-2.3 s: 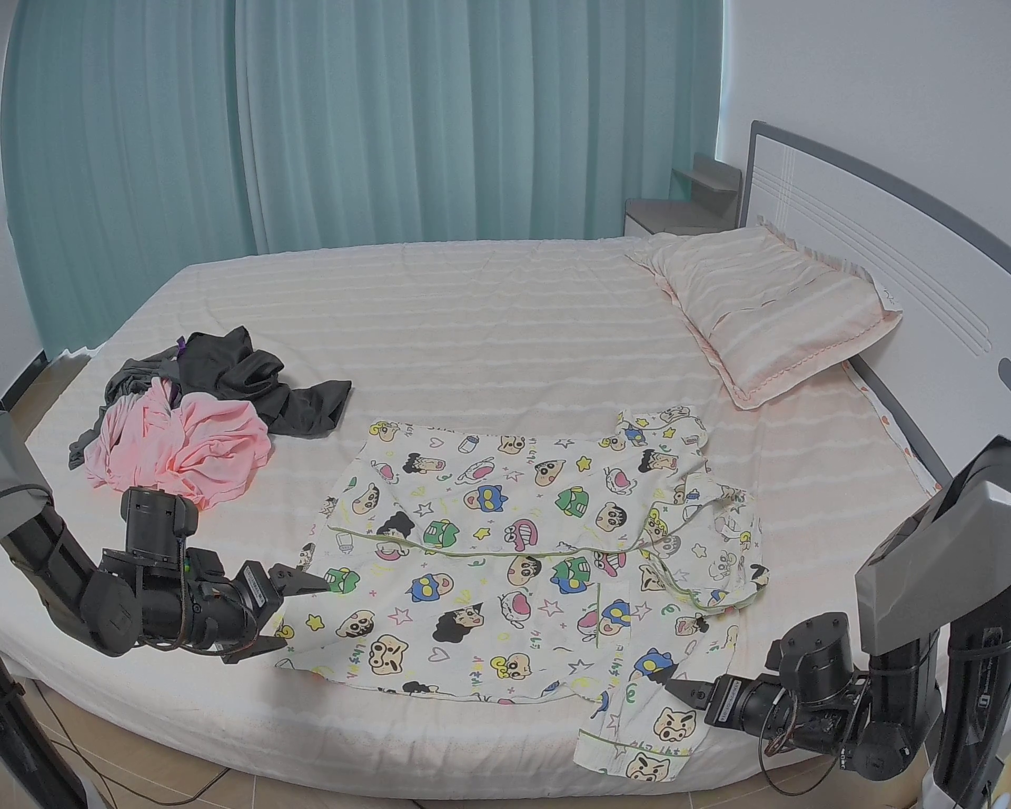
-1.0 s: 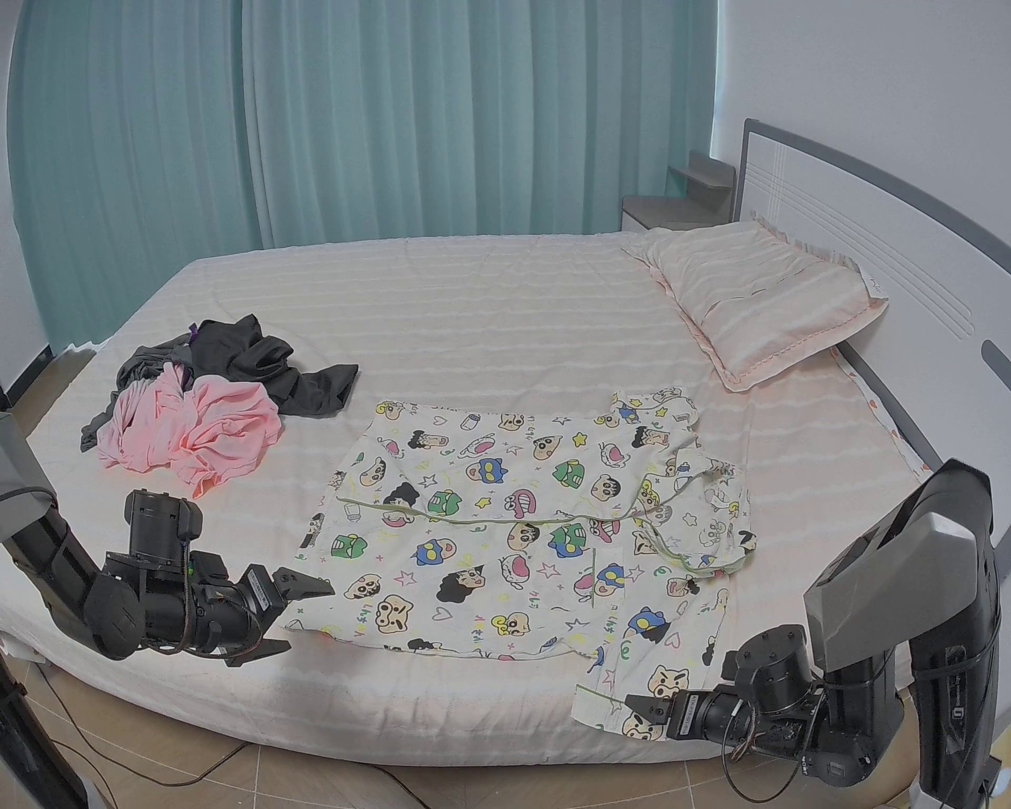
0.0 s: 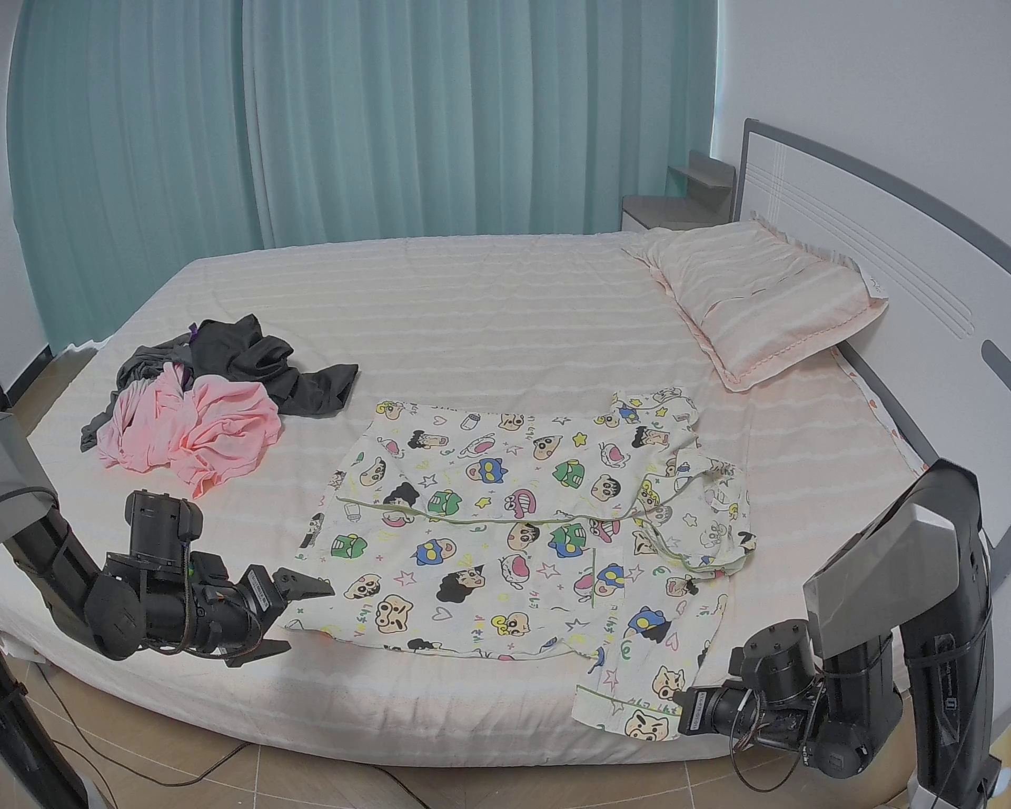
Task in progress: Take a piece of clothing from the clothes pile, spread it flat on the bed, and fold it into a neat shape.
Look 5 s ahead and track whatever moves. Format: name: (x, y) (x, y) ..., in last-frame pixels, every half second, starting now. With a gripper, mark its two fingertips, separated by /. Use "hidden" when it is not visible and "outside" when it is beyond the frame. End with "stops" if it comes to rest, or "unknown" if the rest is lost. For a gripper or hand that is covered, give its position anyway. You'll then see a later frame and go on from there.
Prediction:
white cartoon-print pajama shirt: (529, 537) (532, 539) (536, 541) (539, 543) (539, 542) (539, 542) (559, 541) (585, 541) (607, 542) (607, 565) (608, 583)
robot's left gripper: (289, 643)/(331, 592) (289, 645)/(331, 594) (289, 645)/(331, 593) (290, 645)/(332, 594) (290, 645)/(331, 592) (291, 633)/(328, 575) (289, 622)/(323, 562) (287, 624)/(321, 564) (299, 634)/(335, 575) (318, 620)/(354, 562) (366, 597)/(417, 559)
robot's right gripper: (677, 694)/(679, 694) (713, 694)/(715, 693) (734, 708)/(736, 708) (739, 718)/(743, 717) (722, 666)/(784, 660) (733, 602)/(789, 617) (733, 615)/(786, 633) (734, 608)/(787, 626) stops

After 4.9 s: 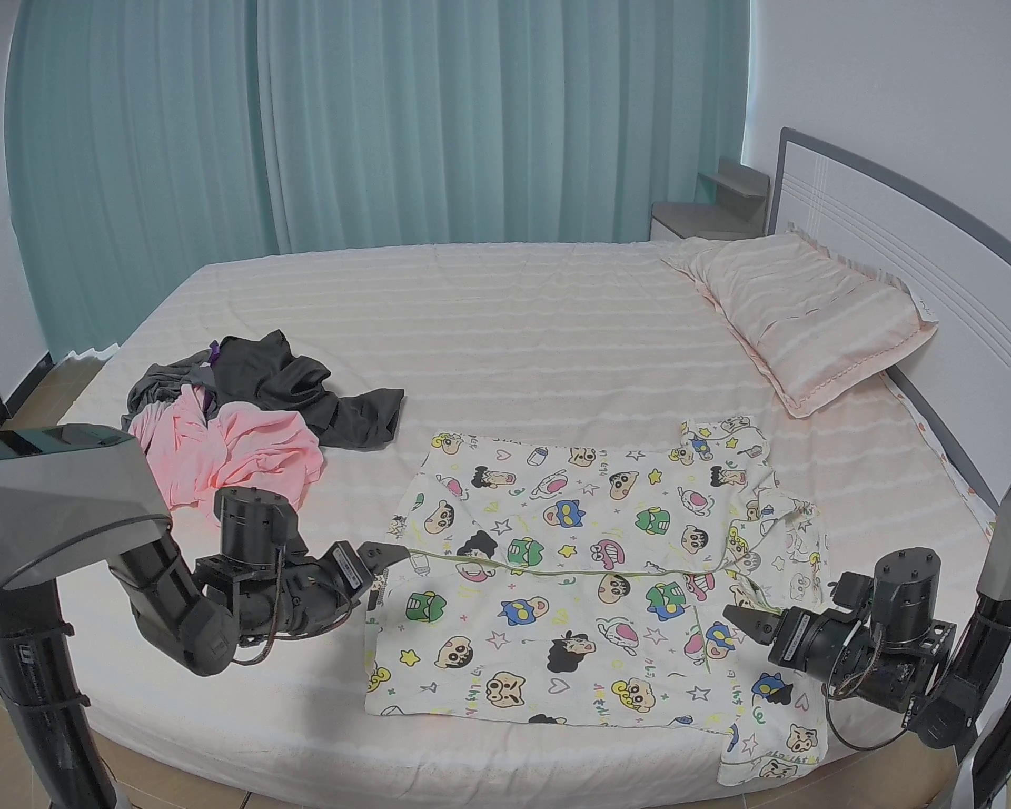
robot's left gripper: (359, 599)/(406, 554) (380, 597)/(434, 567) (399, 598)/(416, 590) (391, 560)/(393, 558) (388, 545)/(390, 544) (369, 552)/(405, 531) (331, 589)/(378, 546) (353, 666)/(409, 648) (364, 672)/(427, 660) (392, 663)/(399, 662) (400, 625)/(402, 624)

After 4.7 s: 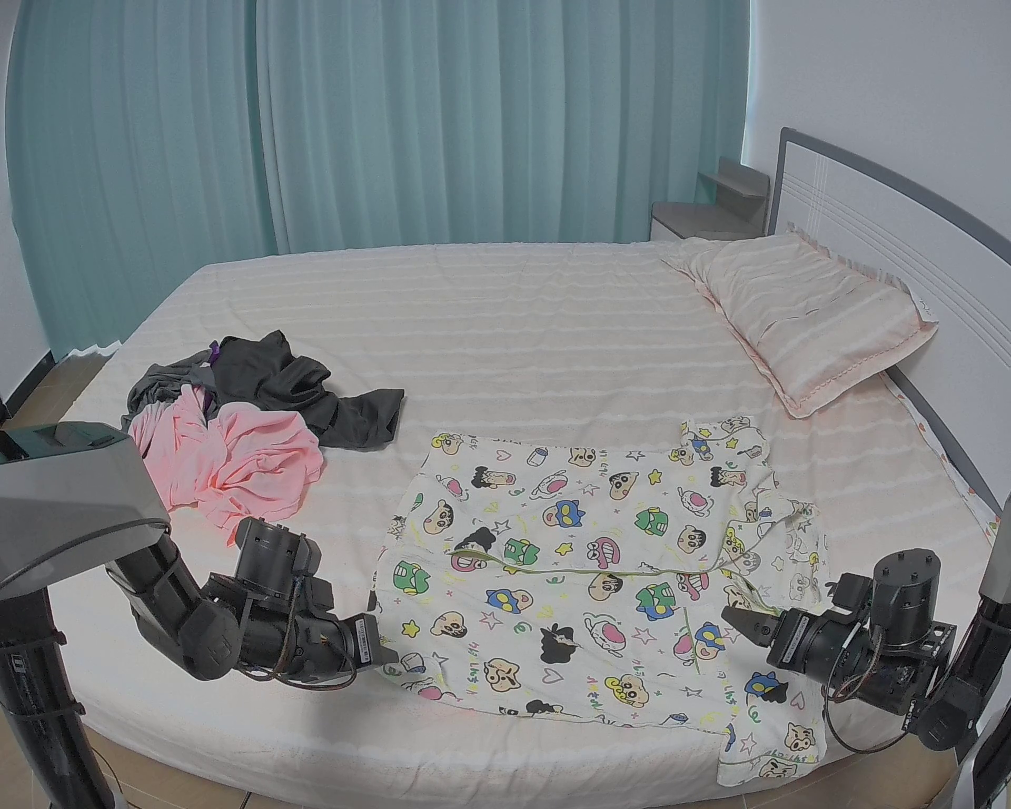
robot's left gripper: (395, 657)/(397, 656) (400, 622)/(402, 620) (373, 636)/(431, 599) (376, 628)/(435, 607) (376, 638)/(437, 632) (386, 650)/(448, 648) (361, 690)/(420, 705) (348, 682)/(407, 701) (346, 669)/(405, 688) (369, 673)/(430, 691) (367, 675)/(428, 685)

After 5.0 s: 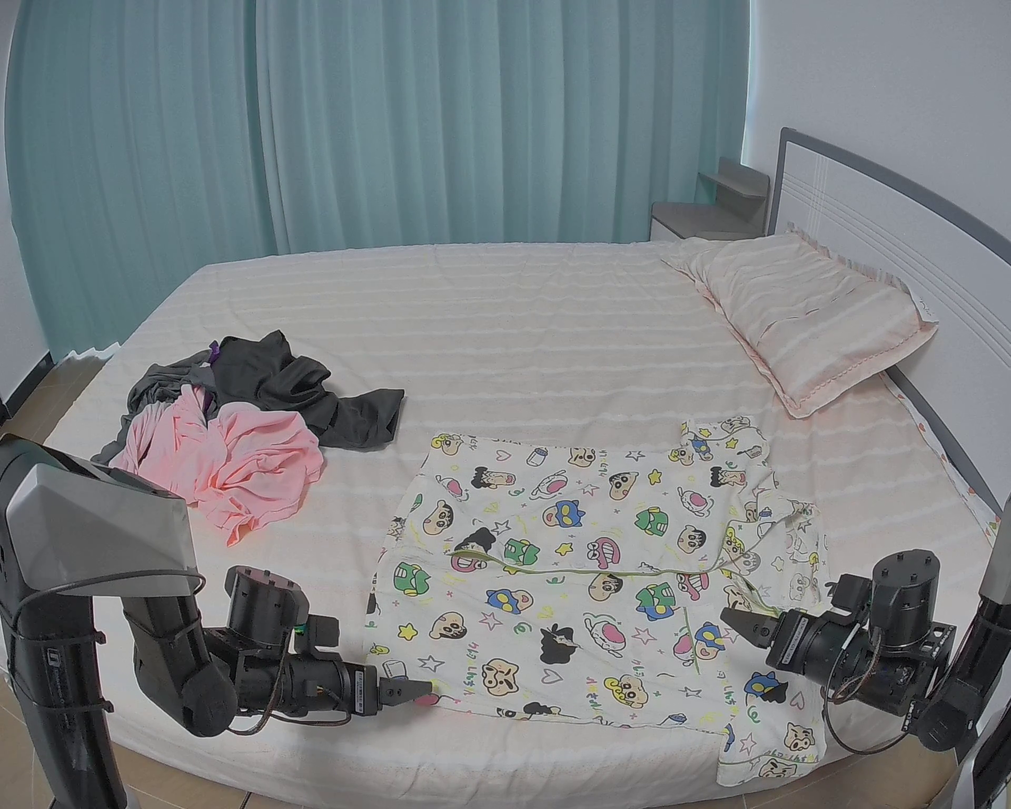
robot's left gripper: (367, 675)/(428, 685) (388, 666)/(450, 670) (401, 684)/(404, 684) (384, 712)/(387, 712) (374, 733)/(376, 733) (373, 730)/(376, 730) (372, 724)/(375, 724) (370, 706)/(373, 706) stops
robot's right gripper: (726, 612)/(780, 629) (726, 613)/(779, 629) (742, 625)/(797, 641) (772, 647)/(828, 658) (781, 654)/(832, 668) (778, 669)/(825, 680) (808, 647)/(809, 648) (820, 603)/(821, 603) (813, 598)/(850, 619) (837, 609)/(870, 631) (809, 693)/(847, 692)

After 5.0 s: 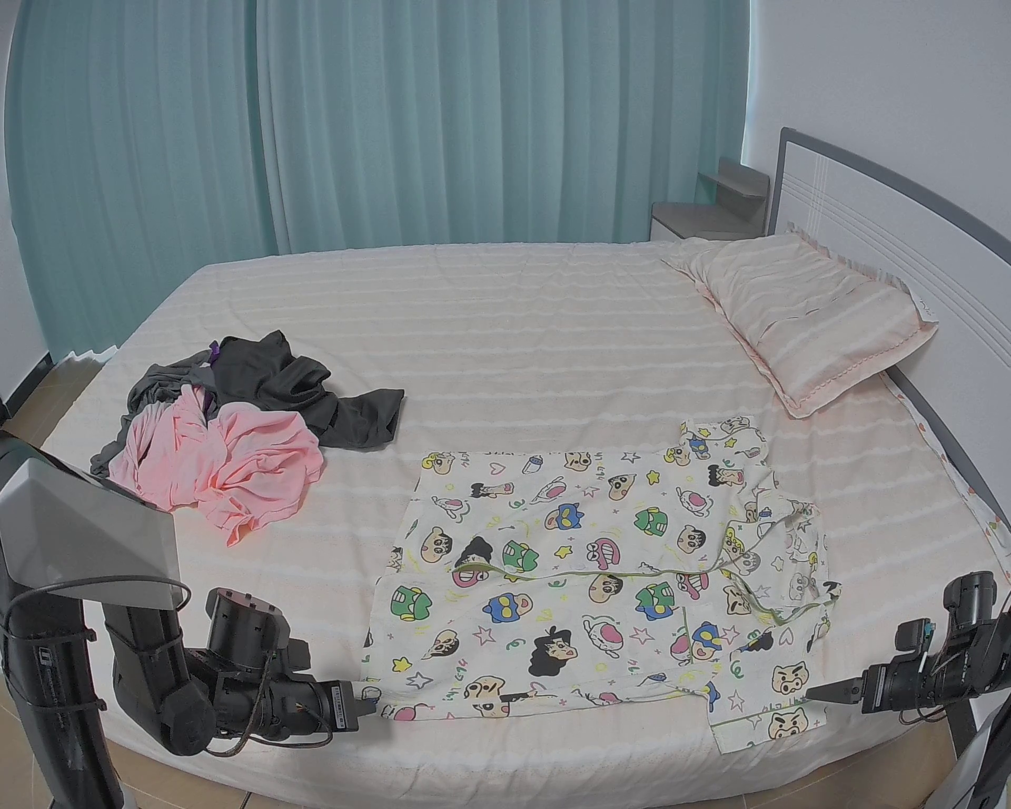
white cartoon-print pajama shirt: (602, 582) (602, 582) (602, 582) (602, 582) (603, 583) (605, 588) (607, 596) (608, 601) (607, 594) (605, 579) (604, 565)
robot's left gripper: (371, 707)/(373, 706) (371, 706)/(374, 706) (371, 706)/(374, 706) (371, 706)/(374, 706) (371, 707)/(373, 707) (365, 705)/(368, 705) (366, 739)/(369, 739) (362, 755)/(366, 755) (374, 708)/(377, 708) (374, 674)/(377, 673) (370, 607)/(372, 605)
robot's right gripper: (809, 693)/(847, 692) (795, 703)/(835, 699) (780, 715)/(821, 707) (792, 714)/(806, 711) (810, 721)/(812, 721) (835, 733)/(837, 732) (842, 752)/(845, 751) (845, 764)/(847, 763) (850, 720)/(852, 719) (859, 652)/(860, 653) (849, 580)/(851, 581)

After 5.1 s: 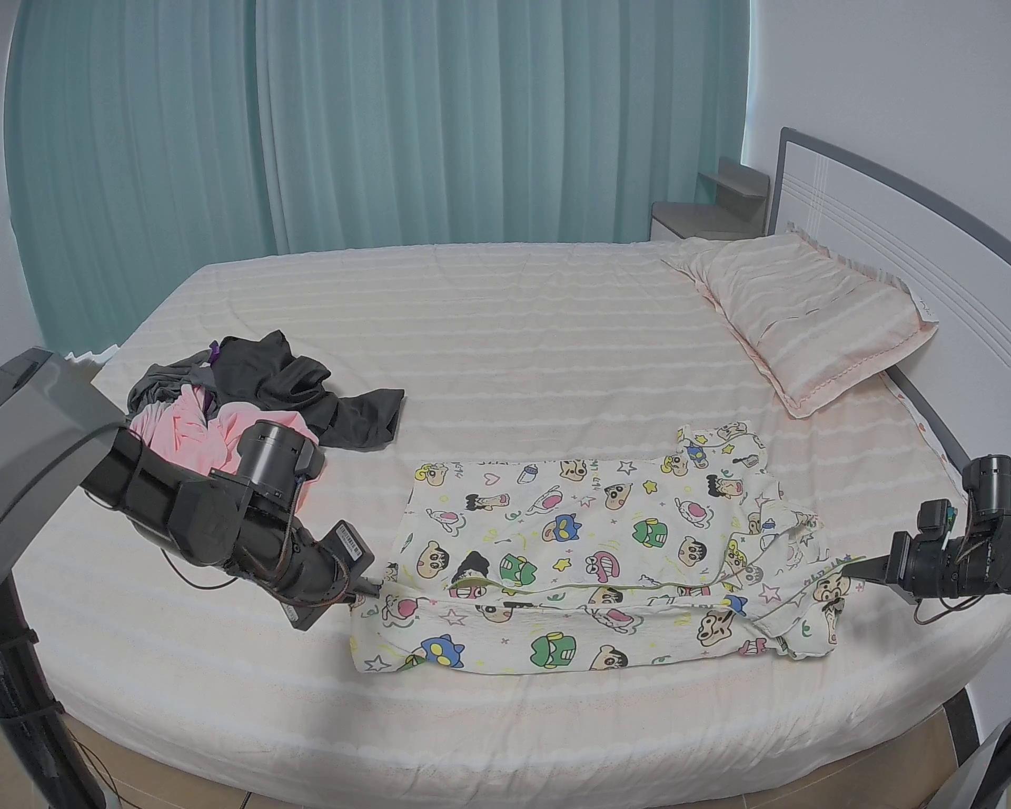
robot's left gripper: (373, 598)/(376, 595) (385, 572)/(387, 570) (399, 563)/(401, 560) (369, 589)/(424, 539) (326, 613)/(374, 551) (304, 653)/(345, 589) (304, 664)/(345, 600) (305, 667)/(347, 603) stops
robot's right gripper: (845, 572)/(847, 573) (834, 554)/(836, 556) (819, 548)/(821, 550) (809, 521)/(839, 560) (798, 507)/(825, 571) (754, 553)/(781, 612) (761, 579)/(788, 632) (763, 561)/(787, 617) (769, 552)/(792, 610) (771, 549)/(793, 606) (781, 542)/(805, 598)

